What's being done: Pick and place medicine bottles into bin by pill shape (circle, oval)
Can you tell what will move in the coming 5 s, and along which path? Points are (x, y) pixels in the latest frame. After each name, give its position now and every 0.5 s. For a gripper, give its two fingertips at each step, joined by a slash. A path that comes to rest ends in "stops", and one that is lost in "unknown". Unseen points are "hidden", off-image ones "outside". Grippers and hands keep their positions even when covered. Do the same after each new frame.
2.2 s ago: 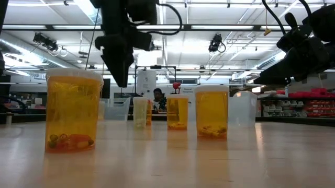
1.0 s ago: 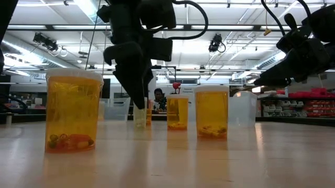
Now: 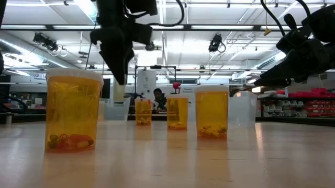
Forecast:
small clear pill bottle: (119, 87) (120, 83) (120, 78) (114, 98) (115, 101) (106, 108) (107, 111) stops
robot's left gripper: (125, 84)/(123, 84) (122, 72)/(121, 73) (123, 77)/(124, 77) (118, 94)/(118, 95) (118, 98)/(120, 99) (110, 108)/(112, 109) (112, 104)/(115, 106) (127, 83)/(129, 82) (128, 59)/(127, 58) (126, 24)/(125, 23) (121, 16)/(119, 15)

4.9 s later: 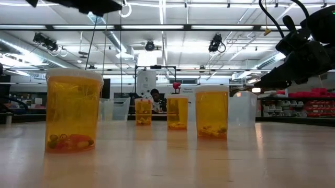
amber pill bottle with white cap: (177, 112) (177, 112) (177, 112) (177, 112) (177, 112) (177, 112) (177, 112) (177, 112) (177, 106) (177, 98) (177, 89)
robot's left gripper: (122, 7)/(120, 6) (105, 24)/(103, 23) (89, 17)/(87, 16) (85, 22)/(83, 21) stops
robot's right gripper: (260, 81)/(254, 87) (253, 40)/(246, 57) (232, 41)/(231, 59) (194, 50)/(196, 64) (174, 71)/(179, 77) (166, 85)/(172, 88) (170, 96)/(175, 96) (171, 98)/(177, 100) (170, 98)/(177, 101) (171, 96)/(178, 100) (170, 75)/(177, 79)

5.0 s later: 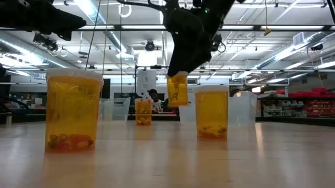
amber pill bottle with white cap: (177, 89) (181, 59) (185, 35) (192, 27) (198, 35) (202, 56) (203, 79) hidden hidden hidden hidden
robot's right gripper: (170, 75)/(177, 79) (174, 46)/(180, 50) (178, 21)/(185, 28) (184, 13)/(190, 20) (192, 24)/(199, 29) (195, 50)/(201, 51) (198, 77)/(204, 76) (193, 88)/(198, 87) (196, 101)/(201, 100) (200, 91)/(206, 94) (201, 97)/(209, 99)

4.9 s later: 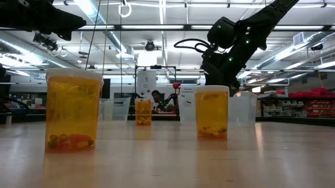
amber pill bottle with white cap: (143, 112) (143, 112) (143, 112) (143, 112) (143, 112) (143, 112) (147, 99) (161, 72) (190, 69) (213, 93) (227, 109)
robot's right gripper: (201, 98)/(209, 100) (199, 95)/(208, 97) (178, 64)/(188, 70) (146, 77)/(156, 81) (133, 85)/(144, 89) (132, 102)/(142, 103) (135, 102)/(144, 103) (151, 56)/(159, 61) (180, 64)/(186, 65) (207, 90)/(214, 89) (217, 105)/(226, 105)

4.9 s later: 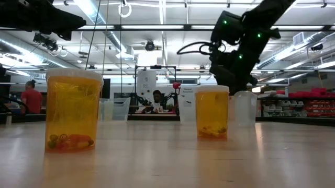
amber pill bottle with white cap: (211, 113) (211, 113) (211, 113) (211, 113) (211, 113) (211, 113) (212, 113) (213, 113) (213, 112) (205, 89) (196, 74)
robot's right gripper: (216, 103)/(225, 103) (210, 98)/(222, 99) (189, 67)/(201, 73) (187, 69)/(201, 81) (195, 53)/(206, 70) (194, 51)/(202, 65) (197, 81)/(200, 85) (201, 88)/(203, 91) (207, 96)/(209, 98) (201, 71)/(205, 77) (189, 55)/(194, 59)

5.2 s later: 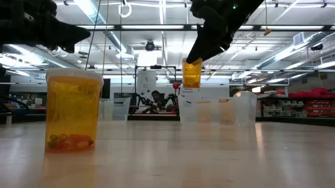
amber pill bottle with white cap: (192, 73) (199, 68) (202, 80) (205, 94) (208, 108) (208, 112) stops
robot's left gripper: (90, 33)/(87, 31) (87, 54)/(84, 52) stops
robot's right gripper: (188, 62)/(193, 65) (195, 58)/(201, 61) (197, 72)/(203, 73) (203, 94)/(209, 95) (202, 98)/(209, 99) (200, 95)/(207, 97) (185, 72)/(192, 77) (166, 47)/(174, 58) (102, 35)/(116, 51) (44, 39)/(73, 60) (41, 52)/(73, 67)

